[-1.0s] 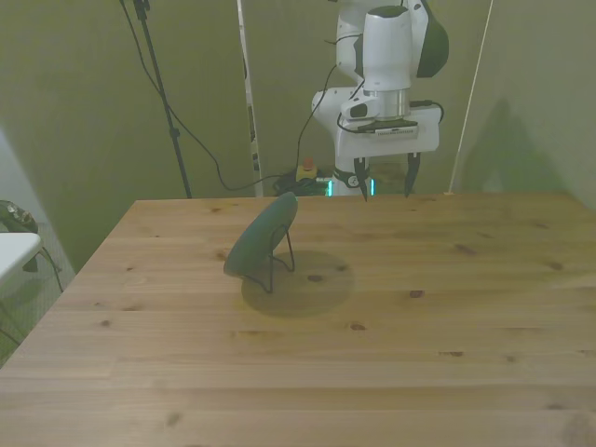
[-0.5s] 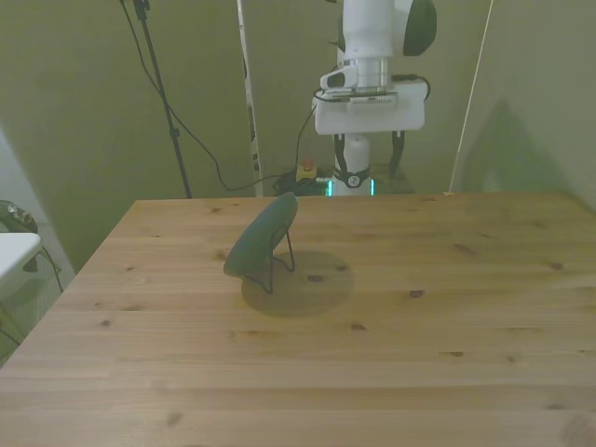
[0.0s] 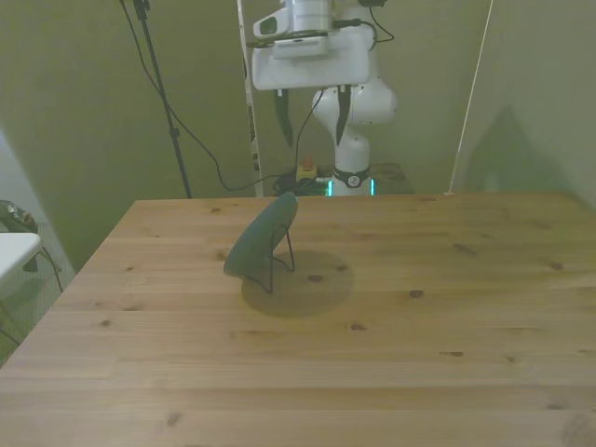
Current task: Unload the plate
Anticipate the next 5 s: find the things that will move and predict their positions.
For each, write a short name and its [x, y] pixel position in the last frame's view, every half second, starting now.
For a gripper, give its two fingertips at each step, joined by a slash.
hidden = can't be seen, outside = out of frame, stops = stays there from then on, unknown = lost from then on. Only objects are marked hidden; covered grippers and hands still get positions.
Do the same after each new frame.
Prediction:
green plate: [262, 236] [262, 236] [262, 236] [262, 236] [262, 236] [262, 236] [263, 236] [264, 237] [268, 240] [253, 223] [218, 233]
gripper: [286, 143]/[329, 142] [271, 147]/[314, 144] [255, 165]/[295, 157] [249, 200]/[291, 193] [272, 213]/[313, 204] [275, 213]/[316, 203] [277, 211]/[314, 201] [283, 208]/[305, 202] [291, 205]/[294, 204] [285, 190]/[285, 190] [256, 145]/[256, 145]

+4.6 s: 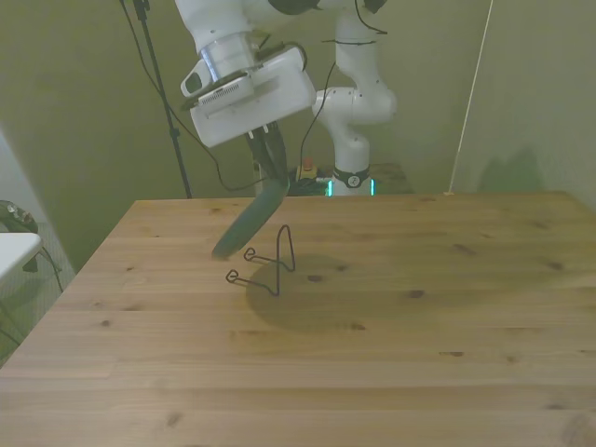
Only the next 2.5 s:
green plate: [250, 219] [211, 237] [172, 255] [139, 270] [133, 270] [138, 268]
gripper: [282, 183]/[282, 183] [246, 147]/[246, 147] [160, 204]/[160, 204] [159, 257]/[159, 257] [155, 274]/[155, 274] [160, 285]/[160, 285]

